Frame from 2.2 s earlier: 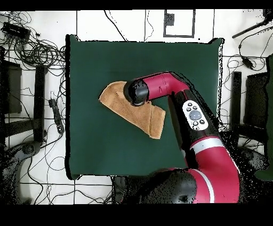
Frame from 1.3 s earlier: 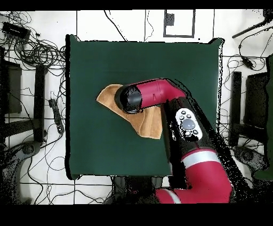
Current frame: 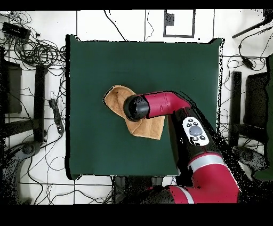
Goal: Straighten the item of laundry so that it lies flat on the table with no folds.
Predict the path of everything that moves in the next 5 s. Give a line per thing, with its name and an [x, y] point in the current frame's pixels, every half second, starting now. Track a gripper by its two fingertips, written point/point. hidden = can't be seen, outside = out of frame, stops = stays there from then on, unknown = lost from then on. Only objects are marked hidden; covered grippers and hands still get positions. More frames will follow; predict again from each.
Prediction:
orange-brown towel: [136, 113] [136, 113] [135, 111] [135, 109] [134, 107] [133, 107] [132, 107] [132, 106] [131, 106] stops
gripper: [138, 105]/[138, 105] [139, 104]/[139, 104] [138, 101]/[138, 101] [138, 94]/[138, 94] [140, 90]/[140, 90] [136, 89]/[136, 89] [134, 91]/[134, 91] [135, 88]/[135, 88] [134, 87]/[134, 87] [134, 85]/[134, 85] [135, 83]/[135, 83]

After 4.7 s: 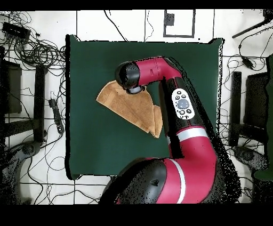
orange-brown towel: [131, 105] [132, 103] [133, 100] [136, 97] [137, 95] [138, 94] [138, 93] stops
gripper: [134, 85]/[134, 85] [135, 82]/[135, 82] [135, 77]/[135, 77] [135, 71]/[135, 71] [134, 69]/[134, 69] [133, 68]/[133, 68] [131, 66]/[131, 66] [128, 62]/[128, 62] stops

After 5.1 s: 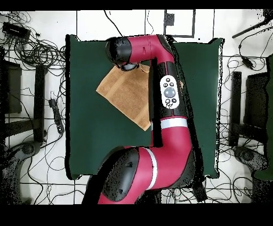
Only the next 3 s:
gripper: [129, 61]/[129, 61] [124, 63]/[132, 60] [124, 64]/[132, 60] [123, 63]/[130, 59] [117, 56]/[125, 52] [118, 51]/[126, 47] [124, 56]/[133, 52]

